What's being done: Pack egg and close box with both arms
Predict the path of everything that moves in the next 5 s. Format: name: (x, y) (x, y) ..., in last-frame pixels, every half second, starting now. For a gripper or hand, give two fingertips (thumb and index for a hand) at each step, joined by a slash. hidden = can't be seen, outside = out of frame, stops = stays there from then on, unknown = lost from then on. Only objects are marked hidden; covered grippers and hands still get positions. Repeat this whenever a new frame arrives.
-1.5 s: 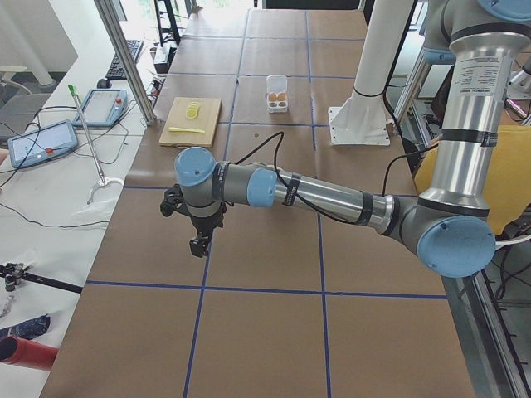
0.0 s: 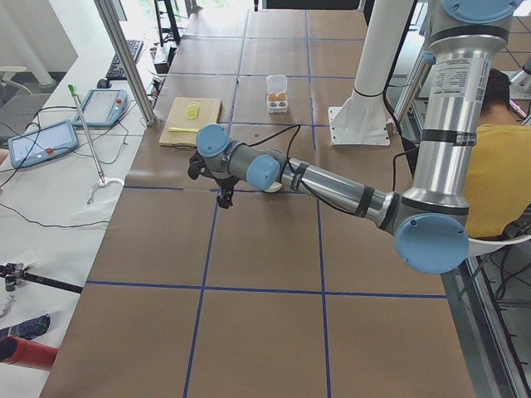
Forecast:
robot's left gripper: (231, 202)/(240, 179) (241, 174)/(250, 155) (251, 175)/(259, 160) (264, 178)/(271, 166) (269, 182)/(275, 170) (272, 184)/(278, 172) (273, 183)/(279, 172) (275, 180)/(280, 170) stops

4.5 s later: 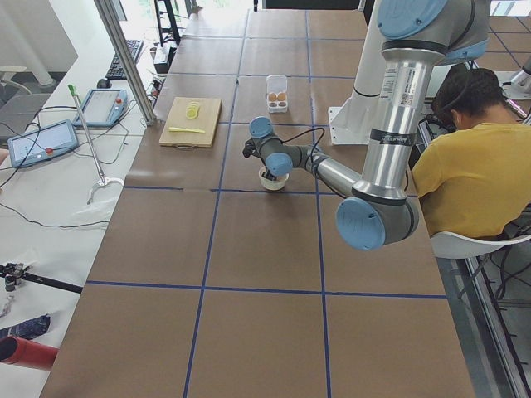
brown egg: (275, 175) hidden hidden hidden hidden hidden hidden (275, 95) (277, 96) stops
robot's left gripper: (274, 180)/(279, 171) (273, 178)/(278, 169) (270, 175)/(275, 166) (263, 157)/(268, 149) (267, 127)/(271, 118) (275, 107)/(279, 99) (275, 98)/(278, 90) (274, 96)/(277, 89) (278, 99)/(282, 92) stops

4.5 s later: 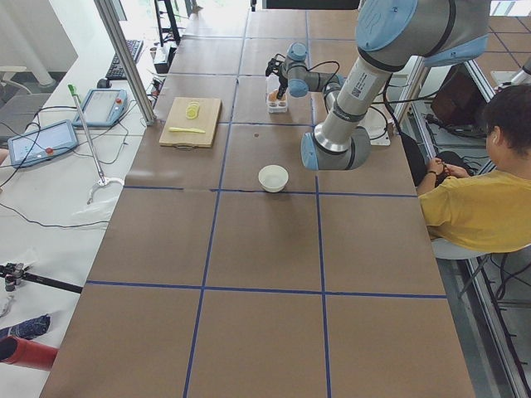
hand on the left: (444, 166)/(441, 159) (447, 168)/(445, 161) stops
robot's left gripper: (278, 99)/(282, 92) (278, 100)/(281, 93) (278, 102)/(282, 93) (277, 103)/(283, 91) (271, 100)/(278, 88) (254, 104)/(262, 92) (231, 113)/(241, 101) (224, 119)/(234, 107) (223, 119)/(234, 107) (224, 127)/(235, 116) (226, 159)/(240, 148)
robot's right gripper: (254, 13)/(253, 8) (254, 13)/(253, 8) (254, 13)/(253, 8) (254, 13)/(253, 8) (252, 19)/(252, 14) (251, 45)/(254, 41) (264, 67)/(267, 64) (273, 85)/(276, 82) (273, 94)/(277, 89) (272, 86)/(276, 82) (264, 65)/(268, 61)

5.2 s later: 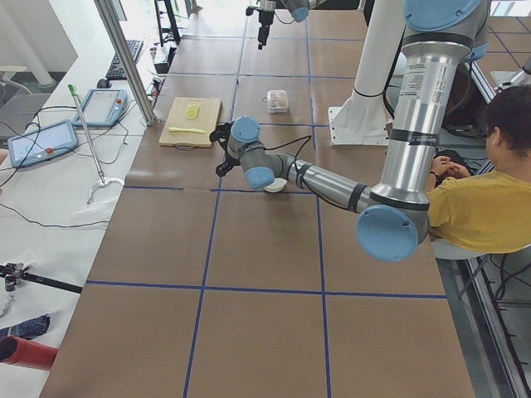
robot's left gripper: (223, 174)/(239, 163) (202, 211)/(222, 200) (180, 239)/(203, 221) (188, 255)/(201, 229) (217, 272)/(224, 244) (217, 279)/(228, 252) (215, 276)/(226, 248) (213, 280)/(224, 252) (211, 278)/(222, 251) (210, 270)/(220, 243) (212, 260)/(222, 234)
robot's right gripper: (260, 52)/(264, 48) (253, 24)/(255, 21) (252, 12)/(253, 8) (253, 8)/(253, 2) (255, 7)/(254, 1) (253, 8)/(251, 2) stops

